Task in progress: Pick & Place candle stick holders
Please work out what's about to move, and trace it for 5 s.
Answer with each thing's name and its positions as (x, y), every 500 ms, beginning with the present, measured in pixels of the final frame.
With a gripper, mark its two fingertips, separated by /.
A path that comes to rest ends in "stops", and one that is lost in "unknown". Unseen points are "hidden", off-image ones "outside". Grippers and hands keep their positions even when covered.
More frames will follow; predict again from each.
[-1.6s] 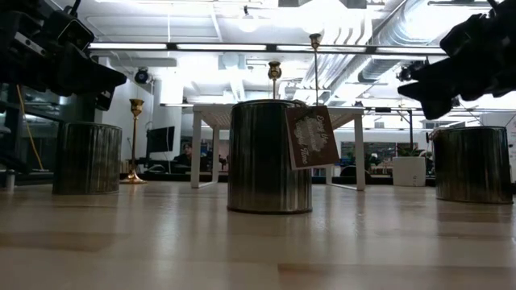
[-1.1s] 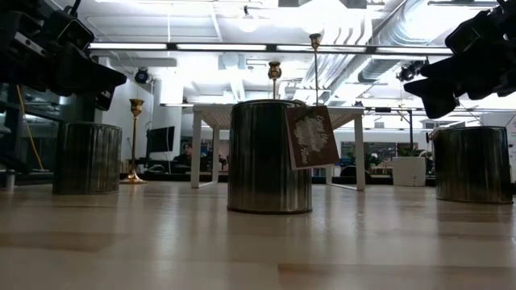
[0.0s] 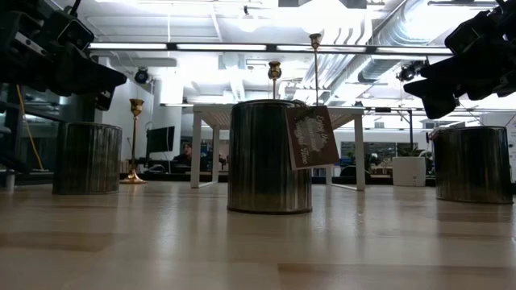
brass candlestick holder: (135, 142) (135, 142) (135, 142) (135, 142) (135, 142) (135, 142) (135, 142) (135, 142) (135, 141) (147, 128) (175, 97)
robot's left gripper: (123, 84)/(123, 84) (125, 83)/(125, 83) (142, 88)/(142, 88) (119, 110)/(128, 109) (118, 113)/(132, 113) (124, 124)/(140, 124) (132, 133)/(148, 132) (134, 131)/(146, 130) (137, 129)/(142, 129) (144, 125)/(146, 125) (181, 83)/(182, 83)

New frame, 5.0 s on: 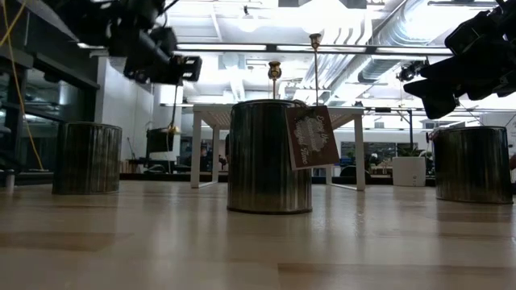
brass candlestick holder: (175, 97) (198, 85) (222, 74) (227, 78) (232, 82) stops
robot's left gripper: (181, 83)/(182, 83) (195, 61)/(196, 61) (224, 63)/(225, 63) (237, 71)/(238, 70) (234, 72)/(235, 72) (235, 76)/(236, 76) (233, 79)/(234, 79) (234, 80)/(236, 80) (234, 82)/(240, 81) (229, 77)/(241, 76) (226, 68)/(243, 67)

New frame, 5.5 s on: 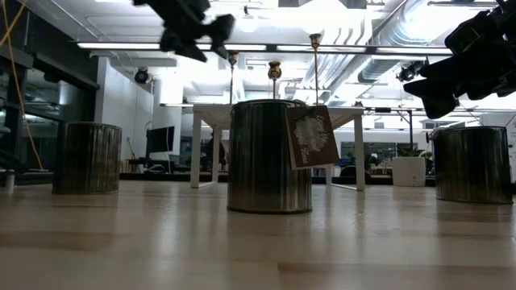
silver metal tin: (87, 158) (87, 158) (87, 158) (87, 158) (87, 158) (87, 158) (87, 158) (90, 158) (91, 158) (100, 156) (109, 154)
robot's left gripper: (206, 60)/(225, 58) (159, 73)/(172, 64) (119, 92)/(132, 81) (90, 105)/(113, 96) (81, 115)/(109, 113) (82, 124)/(111, 123) (72, 144)/(100, 146) (79, 151)/(107, 153) (85, 152)/(108, 152) (88, 153)/(119, 151) (91, 150)/(134, 147)

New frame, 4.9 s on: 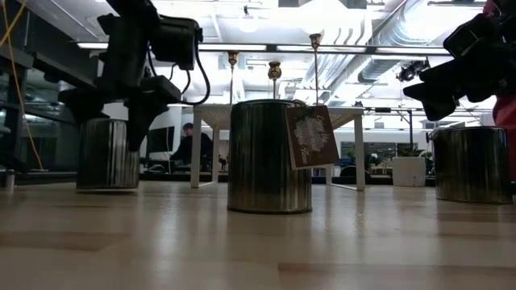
silver metal tin: (109, 154) (107, 152) (121, 118) (149, 79) (180, 51) (215, 66) (220, 79) (224, 86) (225, 87) (227, 88) (229, 89)
robot's left gripper: (92, 151)/(132, 148) (91, 150)/(131, 148) (109, 115)/(135, 114) (125, 51)/(147, 42) (169, 55)/(194, 44) (204, 68)/(222, 59) (204, 80)/(231, 73) (208, 88)/(235, 82) (211, 91)/(239, 86) (213, 93)/(240, 88) (216, 93)/(243, 88)

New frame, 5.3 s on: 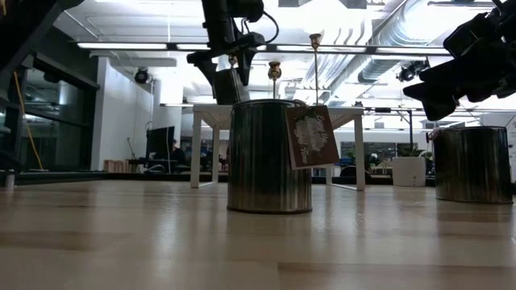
robot's left gripper: (217, 93)/(243, 87) (215, 92)/(243, 86) (212, 80)/(241, 75) (214, 52)/(237, 47) (191, 9)/(211, 1) (192, 10)/outside (205, 55)/(239, 22) (239, 87)/(292, 42) (243, 114)/(302, 75) (259, 113)/(310, 83) (214, 82)/(246, 57)

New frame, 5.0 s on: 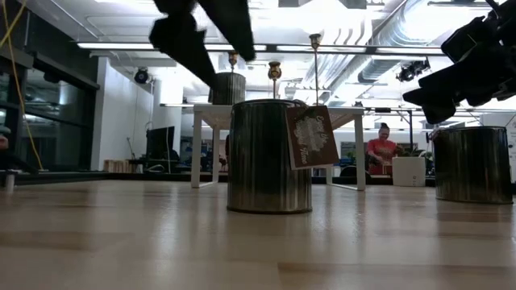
silver metal tin with brown tag: (270, 156) (270, 156) (270, 156) (270, 156) (272, 157) (276, 157) (292, 157) (306, 93) (320, 29) (310, 34) (294, 56)
robot's left gripper: (214, 82)/(246, 57) (225, 88)/(263, 45) (212, 114)/(243, 91) (220, 154)/(245, 159) (239, 180)/(273, 183) (266, 162)/(305, 164) (295, 171)/(342, 171) (302, 138)/(350, 133) (312, 33)/(361, 19) (285, 57)/(322, 53) (267, 82)/(299, 81)
robot's right gripper: (418, 85)/(404, 97) (418, 93)/(404, 104) (418, 94)/(404, 105) stops

